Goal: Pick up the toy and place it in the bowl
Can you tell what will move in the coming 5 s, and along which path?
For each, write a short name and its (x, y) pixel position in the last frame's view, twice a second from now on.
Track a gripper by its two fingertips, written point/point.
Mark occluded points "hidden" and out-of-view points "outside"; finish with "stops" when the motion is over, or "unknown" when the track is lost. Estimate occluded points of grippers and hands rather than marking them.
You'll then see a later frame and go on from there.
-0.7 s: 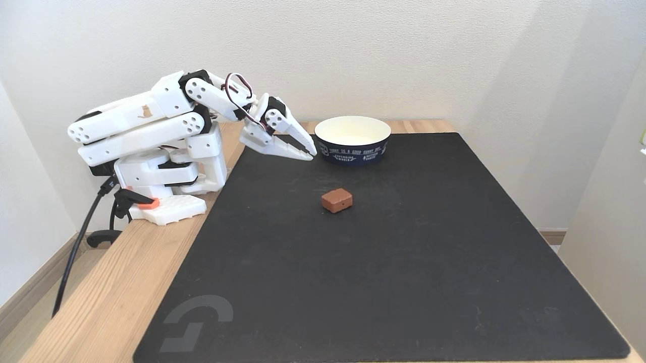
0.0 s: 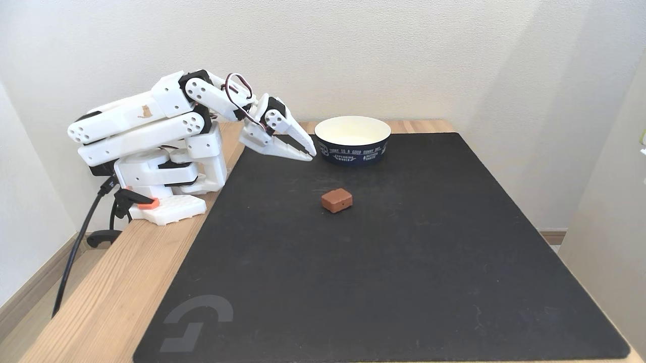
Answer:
small brown toy block: (337, 201) (337, 201) (337, 201) (337, 201) (337, 201) (337, 201) (337, 201) (339, 201) (342, 202) (354, 136) (362, 132)
white robot gripper: (312, 158)/(316, 154) (312, 158)/(316, 154) (313, 156)/(324, 144) (314, 152)/(338, 127) (316, 164)/(344, 151) (320, 180)/(347, 184) (323, 197)/(350, 217) (328, 198)/(350, 214) (332, 199)/(349, 212) (348, 144)/(365, 135) (352, 130)/(368, 111)

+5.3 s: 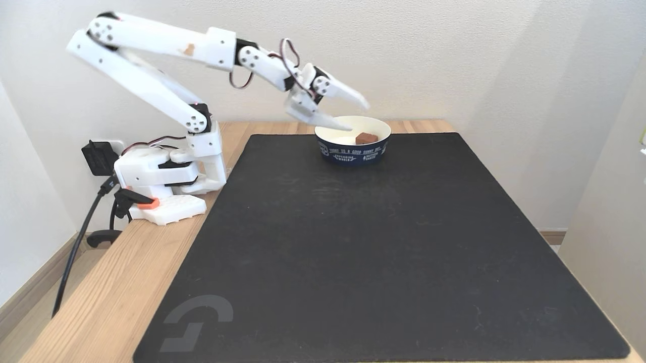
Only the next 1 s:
white robot gripper: (351, 129)/(368, 107) (317, 152)/(321, 147) (312, 157)/(316, 152)

